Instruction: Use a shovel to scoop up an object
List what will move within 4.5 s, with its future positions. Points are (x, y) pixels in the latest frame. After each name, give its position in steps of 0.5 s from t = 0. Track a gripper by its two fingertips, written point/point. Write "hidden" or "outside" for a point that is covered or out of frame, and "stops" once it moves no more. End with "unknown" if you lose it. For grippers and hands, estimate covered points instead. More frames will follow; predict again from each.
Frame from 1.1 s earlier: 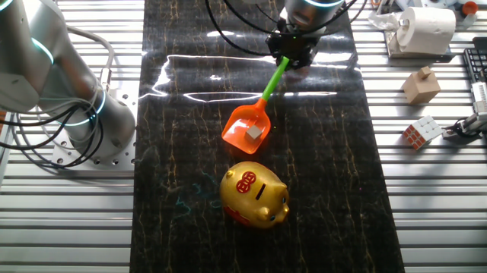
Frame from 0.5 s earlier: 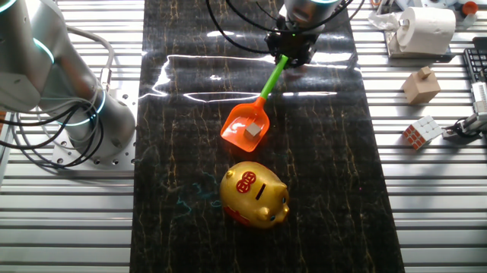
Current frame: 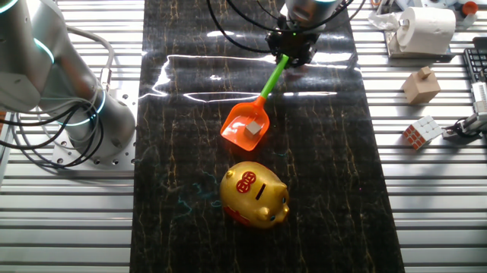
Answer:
orange toy shovel with green handle: (257, 105) (257, 105) (251, 103) (240, 101) (236, 98) (236, 94) (238, 93) stops
small wooden cube: (253, 129) (253, 128) (247, 126) (237, 122) (232, 118) (230, 113) (232, 112) (235, 105) stops
gripper: (280, 65)/(285, 67) (280, 65)/(284, 68) (272, 64)/(277, 66) (263, 61)/(267, 64) (261, 60)/(265, 63) (263, 57)/(268, 60) (264, 57)/(268, 59) (262, 56)/(272, 62) (271, 51)/(282, 59) (284, 49)/(284, 49)

